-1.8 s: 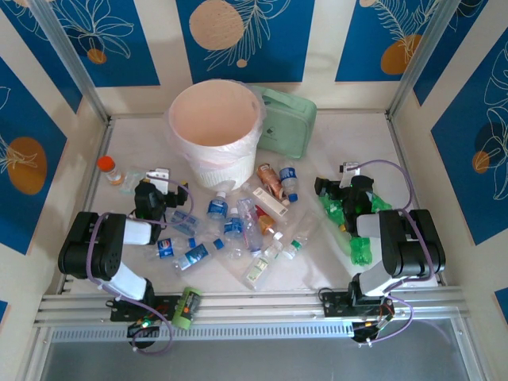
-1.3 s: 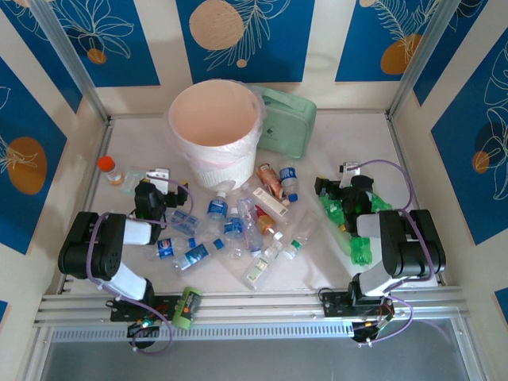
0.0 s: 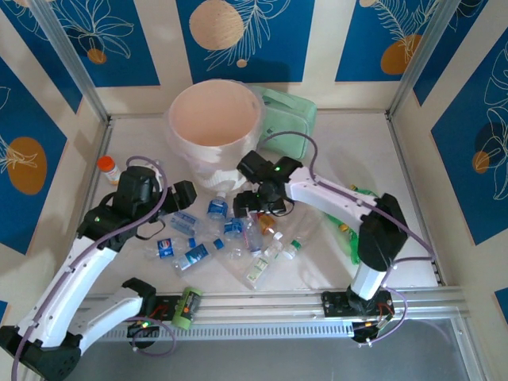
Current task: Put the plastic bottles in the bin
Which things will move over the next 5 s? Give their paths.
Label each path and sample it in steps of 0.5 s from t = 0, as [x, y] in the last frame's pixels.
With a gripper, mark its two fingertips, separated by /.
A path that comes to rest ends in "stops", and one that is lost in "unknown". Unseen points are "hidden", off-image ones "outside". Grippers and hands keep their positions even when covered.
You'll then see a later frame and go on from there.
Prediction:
clear bottle with purple label: [250, 226] [250, 227] [251, 227] [252, 216] [256, 185] [238, 108] hidden hidden hidden hidden hidden
robot's left gripper: [169, 196]/[191, 189] [172, 200]/[192, 191] [174, 197]/[193, 188] [174, 199]/[193, 189] [175, 196]/[193, 186] [176, 192]/[194, 182] [178, 192]/[197, 182] [179, 192]/[197, 183] [180, 194]/[198, 185] [180, 198]/[198, 188] [181, 200]/[198, 190]
robot's right gripper: [244, 214]/[270, 210] [235, 210]/[259, 207] [239, 210]/[260, 208] [245, 210]/[260, 208] [251, 158]/[267, 158] [241, 77]/[255, 82] [229, 88]/[250, 98] [249, 109]/[273, 115] [275, 184]/[296, 187] [272, 199]/[293, 200] [272, 209]/[293, 207]

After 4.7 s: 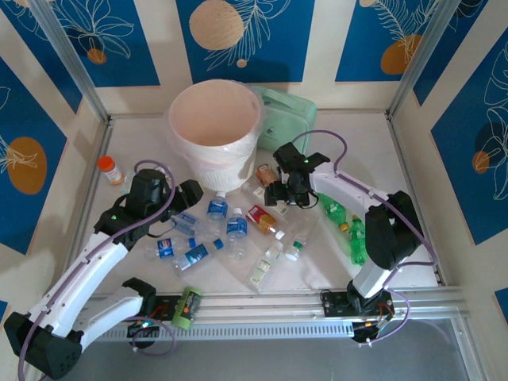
clear square bottle with white label: [270, 203] [271, 202] [274, 202] [276, 201] [268, 199] [255, 199] [247, 194] [231, 159] [214, 116] [220, 123] [225, 129]
robot's left gripper: [180, 199]/[198, 189] [181, 201]/[199, 190] [181, 201]/[199, 191] [182, 201]/[200, 191] [214, 178]/[228, 172] [230, 171]/[241, 168] [233, 170]/[239, 168] [191, 108]/[198, 105] [181, 93]/[189, 89] [195, 101]/[202, 97] [201, 108]/[207, 104]
robot's right gripper: [272, 204]/[293, 203] [272, 209]/[293, 206] [269, 213]/[290, 208] [272, 214]/[288, 210] [274, 210]/[290, 205] [257, 221]/[272, 213] [255, 219]/[271, 210] [286, 183]/[318, 178] [311, 189]/[341, 194] [315, 193]/[344, 200] [323, 204]/[349, 215]

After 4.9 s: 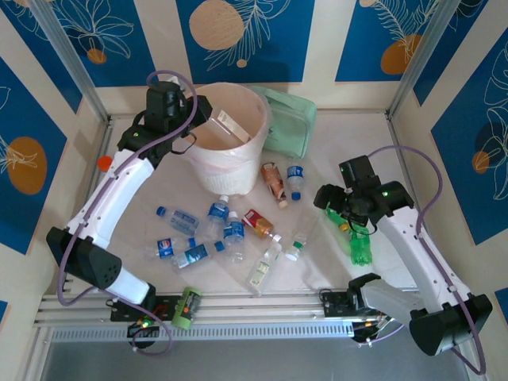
green bottle with yellow cap: hidden hidden [374, 203] [374, 203] [374, 203] [374, 204] [374, 204] [374, 205] [363, 187] [335, 144] [302, 106]
robot's left gripper: [201, 108]/[207, 104] [197, 109]/[212, 101] [186, 103]/[209, 92] [175, 140]/[194, 133] [186, 164]/[201, 156] [188, 164]/[202, 156] [191, 165]/[205, 157] [191, 165]/[205, 157] [191, 165]/[205, 157] [187, 166]/[201, 158] [174, 175]/[191, 165]
robot's right gripper: [323, 202]/[350, 213] [323, 202]/[349, 213] [341, 196]/[366, 213] [356, 210]/[378, 230] [363, 196]/[387, 215] [353, 194]/[381, 201] [366, 200]/[393, 207] [370, 203]/[388, 212] [370, 198]/[386, 207] [354, 155]/[367, 167] [294, 93]/[308, 101]

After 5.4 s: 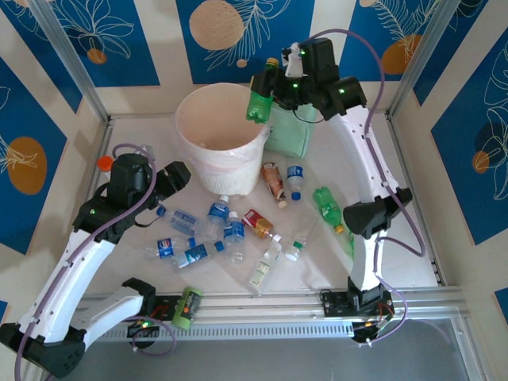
green bottle with yellow cap: [263, 92] [235, 128] [233, 151] stops
clear Pepsi bottle with blue cap: [169, 248] [169, 248] [169, 248] [169, 248] [169, 248] [167, 246] [165, 244] [159, 236] [170, 176] [187, 104] [221, 107]
robot's left gripper: [168, 181]/[185, 170] [147, 211]/[167, 194] [141, 250]/[162, 225] [154, 264]/[167, 236] [159, 262]/[166, 235] [161, 259]/[166, 237] [160, 250]/[164, 236] [153, 243]/[157, 230] [142, 209]/[149, 196] [179, 99]/[186, 87] [215, 107]/[226, 95]
robot's right gripper: [252, 87]/[266, 95] [240, 96]/[260, 106] [248, 110]/[270, 119] [283, 156]/[306, 164] [306, 168]/[329, 179] [313, 174]/[334, 187] [319, 172]/[338, 187] [324, 174]/[343, 188] [327, 176]/[345, 191] [336, 175]/[352, 193] [349, 179]/[362, 200]

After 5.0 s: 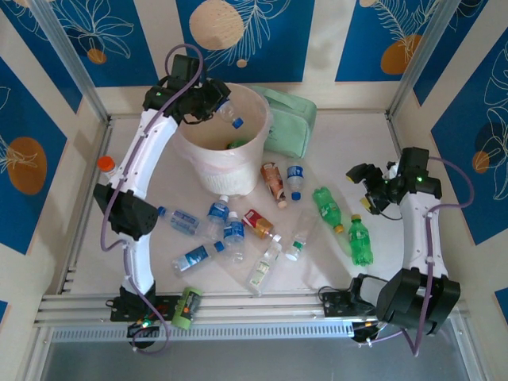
clear Pepsi bottle with blue cap: [221, 107] [223, 123] [225, 140] [225, 146] stops
green bottle with yellow cap: [360, 241] [360, 241] [360, 241] [359, 241] [357, 241] [354, 237] [348, 222] [342, 208] [301, 148] [263, 110] [232, 119]
robot's left gripper: [215, 107]/[226, 95] [214, 108]/[231, 92] [185, 132]/[204, 120] [187, 175]/[205, 164] [191, 177]/[207, 165] [192, 180]/[208, 168] [192, 181]/[208, 169] [192, 182]/[208, 170] [192, 183]/[208, 170] [189, 183]/[205, 171] [189, 186]/[207, 176]
robot's right gripper: [349, 179]/[362, 200] [350, 182]/[365, 205] [349, 196]/[367, 216] [350, 218]/[372, 238] [348, 229]/[369, 248] [348, 232]/[364, 248] [348, 226]/[363, 241] [339, 196]/[353, 210] [298, 133]/[312, 144] [251, 93]/[265, 103] [232, 96]/[251, 109]

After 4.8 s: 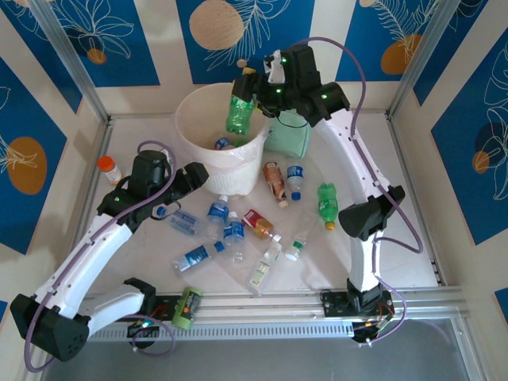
green bottle with yellow cap: [242, 102] [216, 144] [213, 152] hidden hidden hidden hidden hidden hidden hidden hidden
clear bottle with white and green label: [264, 268] [264, 268] [264, 268] [264, 268] [264, 268] [264, 263] [276, 242] [279, 182] [240, 116] [209, 99] [209, 111]
robot's left gripper: [188, 184]/[205, 173] [205, 190]/[226, 187] [243, 222]/[265, 235] [255, 251]/[274, 270] [255, 259]/[273, 277] [260, 260]/[272, 271] [267, 244]/[279, 255] [276, 172]/[292, 182] [228, 103]/[245, 104] [200, 96]/[216, 93] [200, 110]/[218, 109]
robot's right gripper: [234, 92]/[250, 102] [240, 99]/[260, 111] [313, 123]/[329, 141] [329, 158]/[343, 178] [336, 158]/[348, 179] [340, 162]/[351, 182] [344, 162]/[354, 183] [344, 163]/[355, 183] [339, 167]/[350, 187] [335, 171]/[346, 191] [333, 174]/[344, 194]

